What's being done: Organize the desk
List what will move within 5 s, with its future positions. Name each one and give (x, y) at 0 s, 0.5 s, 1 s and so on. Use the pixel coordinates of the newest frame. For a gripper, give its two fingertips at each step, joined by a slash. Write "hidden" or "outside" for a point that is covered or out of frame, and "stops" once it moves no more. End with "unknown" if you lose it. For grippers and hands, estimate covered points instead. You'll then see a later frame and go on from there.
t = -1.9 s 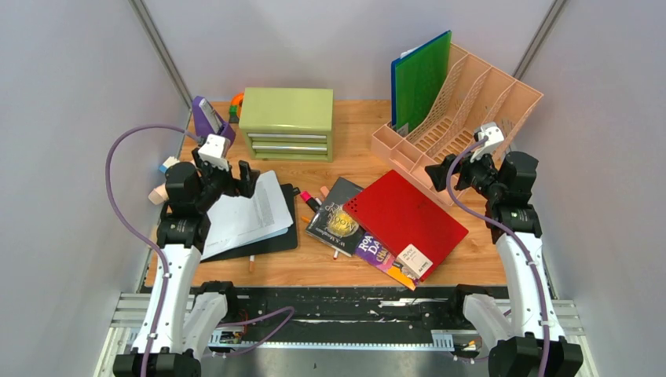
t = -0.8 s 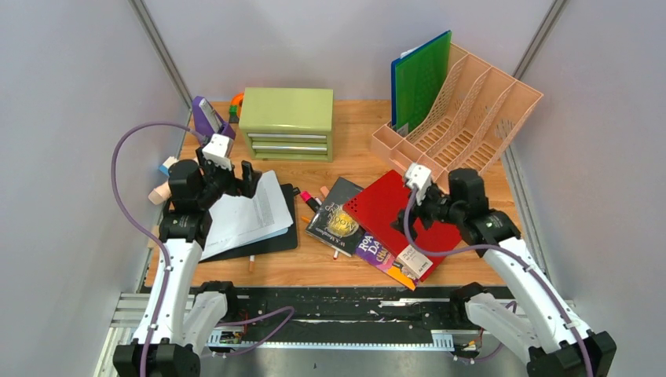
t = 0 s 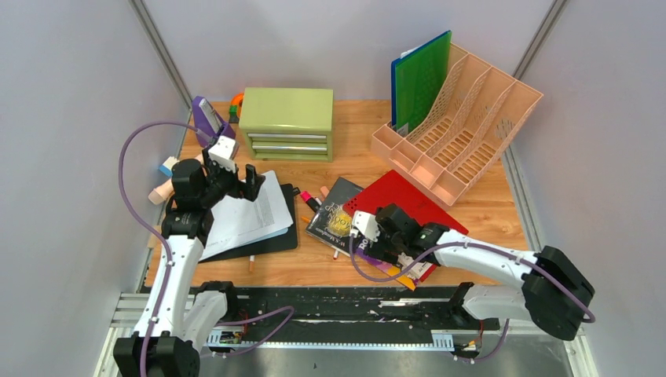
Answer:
red folder: (406, 224) (401, 217) (401, 217) (401, 217) (401, 217) (401, 216) (401, 216) (400, 216) (397, 214) (390, 211) (384, 212)
robot's left gripper: (236, 165)/(263, 176) (237, 166)/(264, 177) (254, 163)/(278, 177) (308, 167)/(324, 187) (339, 161)/(354, 177) (350, 172)/(365, 184) (350, 179)/(366, 189) (355, 182)/(370, 192) (355, 184)/(370, 193) (345, 186)/(357, 191) (339, 189)/(354, 192)
robot's right gripper: (383, 252)/(391, 226) (374, 232)/(375, 231) (374, 236)/(380, 216) (412, 243)/(422, 220) (423, 265)/(430, 241) (422, 264)/(428, 242) (428, 265)/(434, 243) (431, 266)/(436, 246) (425, 262)/(430, 243) (422, 259)/(426, 240) (419, 255)/(424, 237)

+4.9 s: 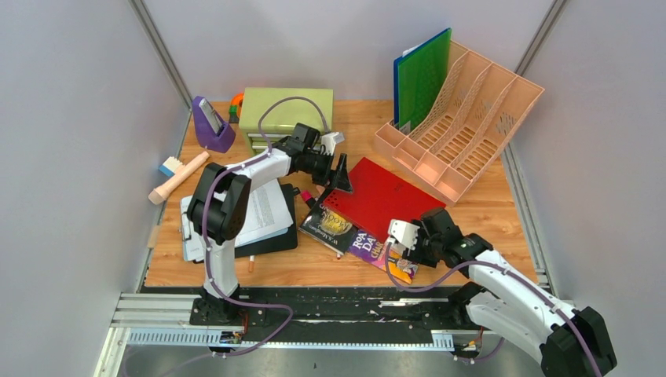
red folder: (384, 212) (384, 212) (383, 211) (384, 206) (382, 200) (376, 187) (373, 174) (371, 166) (370, 158) (369, 160) (368, 173)
robot's left gripper: (339, 189)/(354, 192) (339, 189)/(355, 191) (338, 188)/(353, 188) (344, 187)/(350, 186) (349, 188)/(350, 188) (346, 176)/(346, 176) (337, 146)/(337, 146) (349, 161)/(349, 161) (344, 161)/(344, 161) (337, 165)/(337, 165) (335, 176)/(335, 176)
robot's right gripper: (419, 255)/(424, 237) (418, 254)/(423, 236) (418, 253)/(423, 235) (421, 255)/(426, 238) (418, 254)/(424, 236) (406, 229)/(421, 200) (398, 191)/(421, 166) (401, 170)/(427, 149) (410, 174)/(436, 155) (404, 187)/(423, 160) (397, 180)/(411, 151)

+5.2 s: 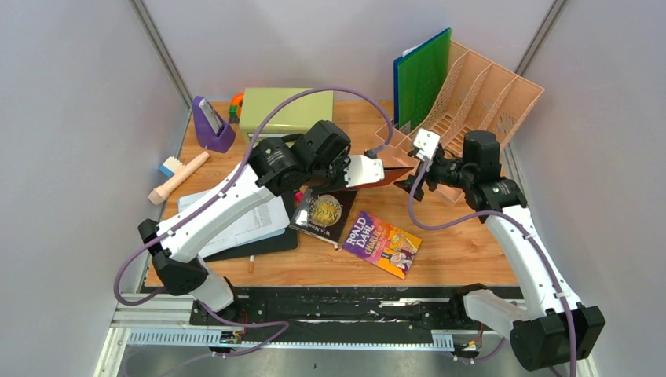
red folder: (367, 179) (369, 180) (371, 181) (371, 178) (370, 169) (366, 168) (363, 174) (360, 177) (364, 175) (358, 145) (345, 117)
robot's left gripper: (334, 179)/(334, 179) (337, 181)/(337, 181) (339, 166)/(342, 182) (328, 139)/(336, 167) (285, 108)/(304, 141) (301, 124)/(314, 151) (321, 133)/(323, 162) (329, 151)/(325, 171) (335, 166)/(334, 172) (337, 140)/(339, 144) (316, 110)/(321, 114)
robot's right gripper: (394, 183)/(405, 156) (389, 183)/(392, 173) (392, 181)/(393, 179) (395, 172)/(395, 171) (396, 164)/(397, 163) (394, 161)/(394, 160) (392, 166)/(393, 165) (393, 167)/(393, 166) (395, 165)/(396, 164) (413, 147)/(432, 131) (432, 140)/(454, 132)

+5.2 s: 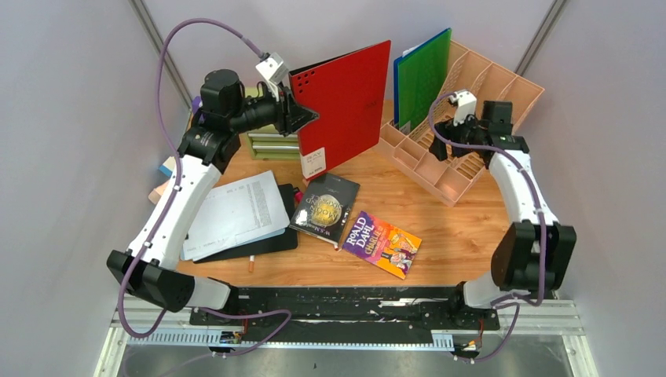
red folder: (340, 109) (338, 109) (337, 108) (343, 100) (373, 98) (399, 83) (412, 93) (415, 97) (417, 101) (419, 106) (418, 110)
peach file organizer: (459, 123) (459, 123) (449, 133) (425, 144) stops
green and blue folder: (421, 80) (421, 80) (411, 87) (382, 101) stops
robot's left gripper: (314, 109)/(319, 114) (312, 110)/(317, 115) (311, 107)/(315, 111) (321, 105)/(326, 109) (349, 94)/(354, 98) (380, 81)/(385, 85) (396, 90)/(401, 94) (409, 106)/(414, 109) (411, 102)/(415, 106) (405, 105)/(409, 109) (404, 108)/(407, 112)
robot's right gripper: (429, 150)/(449, 142) (427, 163)/(441, 154) (412, 177)/(413, 176) (397, 200)/(409, 186) (422, 177)/(442, 166) (434, 172)/(455, 164) (436, 174)/(458, 166) stops

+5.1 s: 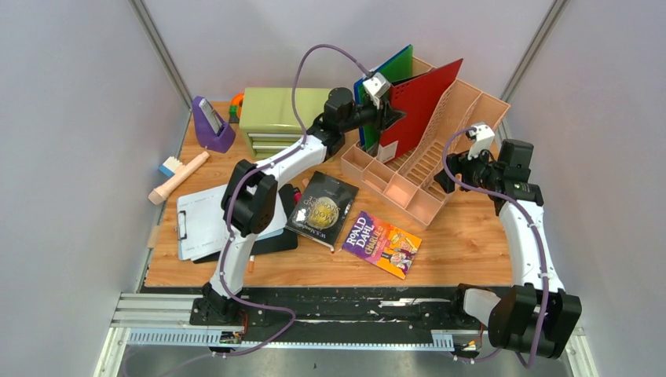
purple and orange Roald Dahl book: (382, 245) (382, 245) (382, 245) (382, 245) (382, 245) (381, 245) (380, 247) (380, 233) (375, 221) (367, 217) (362, 224)
robot's left gripper: (403, 109)/(407, 114) (393, 113)/(408, 130) (371, 109)/(391, 130) (327, 154)/(344, 179) (293, 178)/(306, 207) (293, 187)/(304, 215) (279, 183)/(295, 209) (278, 182)/(295, 208) (277, 179)/(294, 205) stops
robot's right gripper: (434, 177)/(455, 170) (433, 178)/(454, 170) (431, 179)/(451, 170) (418, 191)/(436, 176) (385, 228)/(395, 204) (377, 235)/(386, 215) (373, 233)/(378, 225) (374, 222)/(374, 221) (371, 198)/(371, 197) (362, 197)/(363, 195) (352, 211)/(363, 196)

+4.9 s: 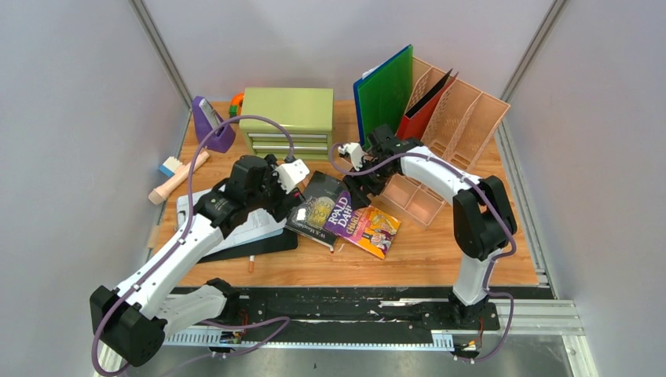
purple and orange Roald Dahl book: (362, 224) (362, 224) (360, 226) (358, 229) (350, 205) (341, 197) (327, 189) (324, 188) (321, 188) (310, 184) (316, 193)
robot's left gripper: (274, 178)/(293, 203) (273, 179)/(292, 204) (272, 179)/(291, 203) (269, 180)/(289, 204) (276, 172)/(297, 192) (276, 177)/(296, 188) (278, 178)/(294, 182) (295, 175)/(302, 174) (303, 173)/(303, 173) (294, 171)/(294, 172) (302, 179)/(303, 180)
robot's right gripper: (353, 209)/(362, 195) (354, 214)/(363, 198) (358, 219)/(362, 211) (361, 212)/(361, 211) (355, 184)/(356, 183) (348, 182)/(348, 181) (336, 172)/(336, 172) (333, 171)/(334, 171) (335, 173)/(335, 173) (346, 186)/(350, 174) (339, 200)/(340, 177)

